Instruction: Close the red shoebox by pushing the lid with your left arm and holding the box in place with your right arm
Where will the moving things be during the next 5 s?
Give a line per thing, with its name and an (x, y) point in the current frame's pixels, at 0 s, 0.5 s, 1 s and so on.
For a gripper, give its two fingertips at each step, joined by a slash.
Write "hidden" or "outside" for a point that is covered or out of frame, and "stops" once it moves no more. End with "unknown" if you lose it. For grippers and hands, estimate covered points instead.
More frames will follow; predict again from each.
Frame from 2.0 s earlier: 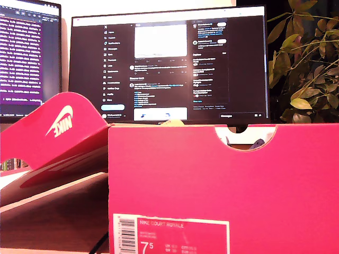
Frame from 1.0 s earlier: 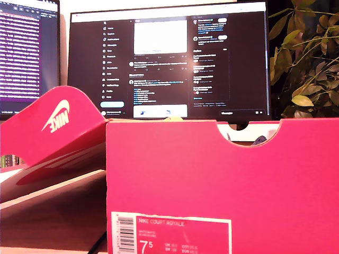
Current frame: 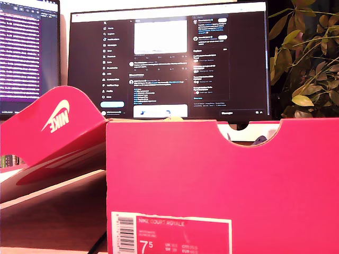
red Nike shoebox: (191, 176) (191, 176) (191, 176) (196, 174) (191, 170) (188, 163) (190, 159) (196, 156) (202, 148) (204, 154) (204, 169)
left gripper: outside outside (7, 99)/(12, 105) (14, 93)/(19, 99) (11, 90)/(16, 96) (19, 34)/(24, 39) (14, 31)/(10, 44) (50, 14)/(34, 35) (128, 6)/(94, 28) (157, 8)/(110, 29) (154, 18)/(99, 33)

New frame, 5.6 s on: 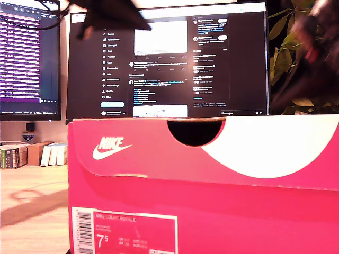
left gripper: (151, 29)/(84, 39) (67, 18)/(11, 22) (23, 15)/(0, 17) outside outside outside outside outside outside outside outside

